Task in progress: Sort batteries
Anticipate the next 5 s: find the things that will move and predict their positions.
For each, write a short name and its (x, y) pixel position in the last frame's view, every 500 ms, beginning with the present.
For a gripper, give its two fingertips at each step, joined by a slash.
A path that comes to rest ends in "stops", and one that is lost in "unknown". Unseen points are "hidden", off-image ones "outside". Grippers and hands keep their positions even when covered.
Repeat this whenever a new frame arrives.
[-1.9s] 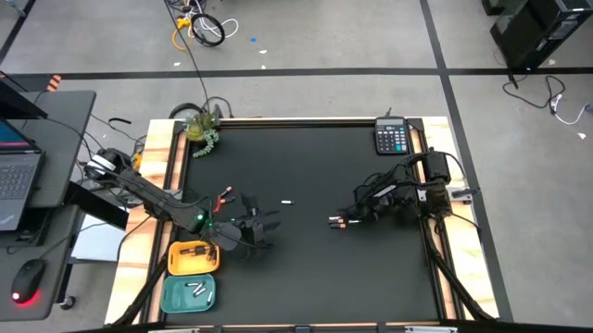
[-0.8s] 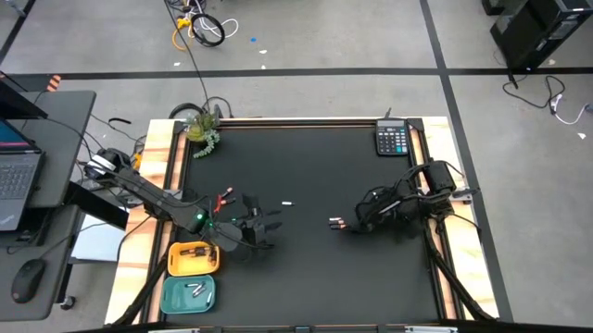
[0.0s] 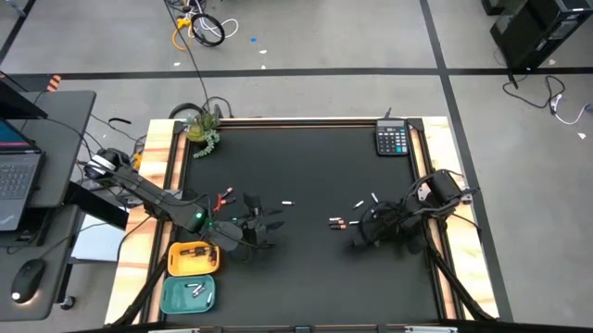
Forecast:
left gripper: (284, 210)/(284, 222) (284, 211)/(284, 223) (284, 211)/(284, 223) (284, 211)/(284, 223) (285, 212)/(285, 224) (285, 213)/(286, 225) (284, 213)/(285, 225) (283, 214)/(285, 228) (282, 218)/(284, 233) (280, 223)/(283, 237) (278, 225)/(274, 242)
right gripper: (401, 235)/(410, 246) (406, 245)/(414, 257) (404, 239)/(413, 250) (403, 235)/(412, 246) (409, 244)/(416, 256) (417, 252)/(422, 265) (419, 243)/(424, 257) (410, 239)/(414, 256) (404, 240)/(408, 260) (410, 248)/(413, 268) (411, 251)/(414, 271)

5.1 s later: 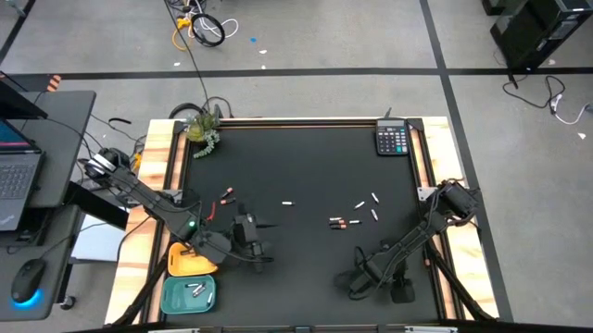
black and copper battery: (426, 258) (426, 258) (426, 258) (426, 258) (426, 258) (426, 258) hidden hidden (300, 229) (295, 233) (294, 236)
left gripper: (278, 225)/(271, 243) (280, 235)/(267, 256) (279, 239)/(273, 258) (280, 240)/(281, 257) (283, 240)/(286, 254) (281, 238)/(284, 252) (261, 228)/(270, 238) (277, 226)/(279, 239) (286, 223)/(289, 234) (293, 226)/(295, 241) (295, 231)/(296, 240)
right gripper: (411, 252)/(414, 271) (420, 251)/(423, 269) (423, 251)/(425, 267) (424, 252)/(426, 265) (424, 253)/(426, 265) (424, 253)/(426, 265) (408, 238)/(410, 250) (352, 226)/(353, 239) (308, 223)/(307, 238) (294, 226)/(295, 241) (292, 227)/(294, 243)

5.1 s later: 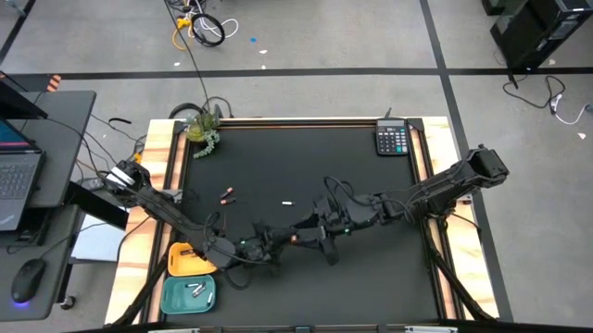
black and copper battery: (294, 237) (279, 229) hidden hidden hidden (201, 261) stops
left gripper: (296, 232)/(296, 240) (280, 225)/(280, 232) (227, 243)/(228, 250) (203, 250)/(208, 260) (209, 244)/(206, 259) (248, 215)/(250, 222) (232, 201)/(230, 215) (229, 195)/(228, 210) (228, 195)/(229, 207) (230, 199)/(231, 206) (235, 213)/(234, 219)
right gripper: (292, 227)/(294, 243) (287, 215)/(292, 237) (299, 208)/(302, 228) (304, 205)/(306, 224) (306, 207)/(307, 226) (308, 217)/(311, 237) (309, 218)/(311, 238) (309, 217)/(313, 236) stops

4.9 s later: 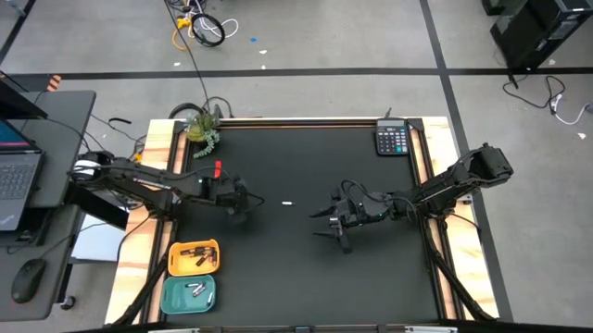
small white battery: (288, 203) (288, 203) (288, 203) (288, 203) (288, 203) hidden hidden hidden hidden hidden (205, 300)
left gripper: (239, 203)/(239, 210) (219, 251)/(215, 256) (242, 236)/(240, 241) (266, 221)/(266, 226) (289, 204)/(289, 211) (288, 201)/(288, 209) (274, 213)/(273, 221) (241, 249)/(239, 255) (208, 284)/(204, 288) (206, 294)/(199, 300) (249, 269)/(245, 279)
right gripper: (309, 216)/(312, 233) (310, 216)/(312, 231) (311, 217)/(312, 231) (312, 218)/(312, 231) (317, 215)/(318, 227) (320, 215)/(320, 226) (322, 214)/(322, 225) (322, 211)/(322, 222) stops

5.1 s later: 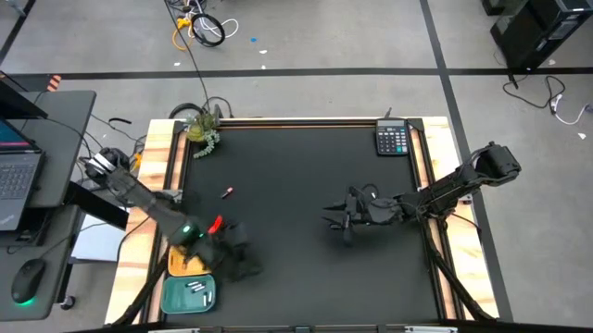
black and copper battery: hidden (338, 227) (338, 227) (337, 227) (335, 231) (331, 233) (320, 233) (314, 235) (312, 235) hidden hidden
left gripper: (259, 263)/(257, 273) (283, 206)/(288, 223) (285, 203)/(290, 217) (288, 200)/(292, 210) (290, 203)/(292, 212) (295, 217)/(295, 229) (307, 226)/(307, 240) (313, 229)/(313, 241) (299, 235)/(299, 241) (235, 250)/(233, 255) (201, 258)/(199, 264)
right gripper: (322, 208)/(322, 217) (339, 219)/(337, 229) (335, 221)/(333, 229) (331, 223)/(330, 229) (329, 229)/(329, 233) (324, 231)/(324, 235) (315, 231)/(315, 236) (313, 232)/(315, 238) (314, 228)/(322, 241) (316, 221)/(322, 241) (323, 195)/(324, 216)

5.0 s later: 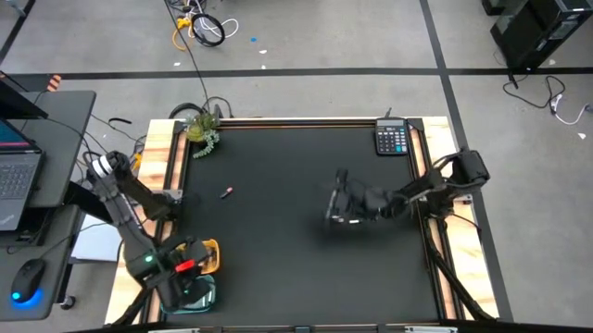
small white battery: (355, 222) (355, 222) (355, 222) hidden hidden hidden hidden hidden (324, 221) (320, 219) (317, 220)
left gripper: (201, 258)/(199, 264) (202, 258)/(197, 265) (209, 248)/(216, 260) (221, 215)/(229, 224) (231, 189)/(240, 196) (231, 189)/(242, 194) (236, 192)/(245, 199) (261, 206)/(265, 219) (291, 206)/(291, 228) (308, 213)/(309, 228) (320, 216)/(321, 230)
right gripper: (323, 195)/(324, 216) (309, 154)/(307, 163) (303, 150)/(302, 160) (328, 187)/(329, 200) (350, 217)/(351, 231) (354, 218)/(355, 228) (354, 219)/(355, 226) (345, 220)/(346, 225) (323, 220)/(323, 223) (319, 217)/(319, 221) (315, 218)/(315, 223)

